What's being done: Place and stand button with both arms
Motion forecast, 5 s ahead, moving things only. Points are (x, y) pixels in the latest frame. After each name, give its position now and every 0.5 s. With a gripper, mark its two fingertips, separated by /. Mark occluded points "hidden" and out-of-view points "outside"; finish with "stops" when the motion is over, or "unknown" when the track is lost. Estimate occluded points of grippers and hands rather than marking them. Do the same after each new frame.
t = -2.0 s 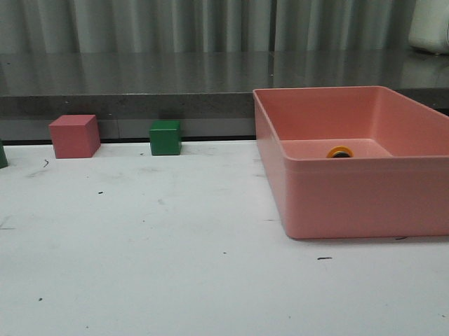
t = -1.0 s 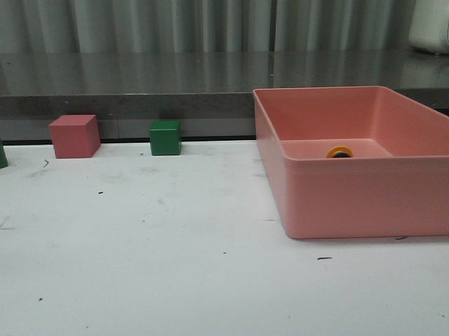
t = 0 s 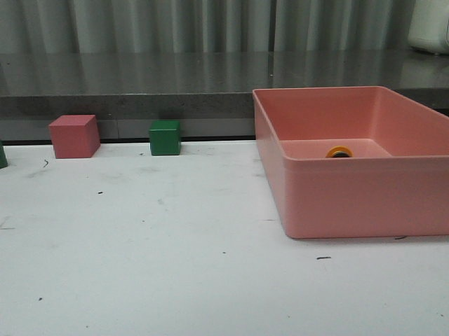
yellow-capped push button: (347, 170) (347, 170) (347, 170) (347, 170) (347, 170) (348, 169) (342, 142) (295, 47) (101, 133) (97, 209) (99, 220)
robot's right gripper: outside outside outside (379, 40)/(432, 47) (327, 127)/(374, 134) (322, 174)/(360, 178) (330, 150)/(356, 153) (268, 45)/(296, 50) (47, 135)/(88, 137) (80, 227)/(115, 229) (69, 219)/(120, 224)

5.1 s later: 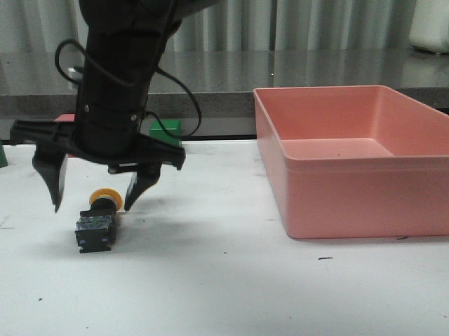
yellow-capped push button: (98, 220) (98, 220) (98, 220) (98, 220) (98, 220) (98, 220) (98, 220) (98, 220) (98, 217) (85, 192) (51, 137)
robot's left gripper: outside outside outside outside outside outside (27, 140)/(89, 128) (64, 211)/(123, 201) (79, 228)/(125, 222) (103, 200)/(124, 197) (98, 109)/(117, 107)
robot's right gripper: (65, 207)/(119, 213) (111, 82)/(111, 82) outside outside stops

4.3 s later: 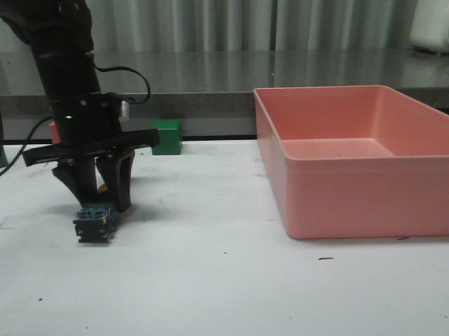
yellow-capped push button: (98, 213) (64, 158) (30, 103) (18, 92) (38, 148) (53, 192) stops
robot's left gripper: (97, 218)/(119, 214) (106, 147)/(126, 145) (61, 77)/(82, 74) outside/(5, 59) (35, 149)/(56, 151) (53, 188)/(73, 191) (52, 187)/(76, 191) (37, 186)/(74, 191) (15, 80)/(55, 81) outside outside

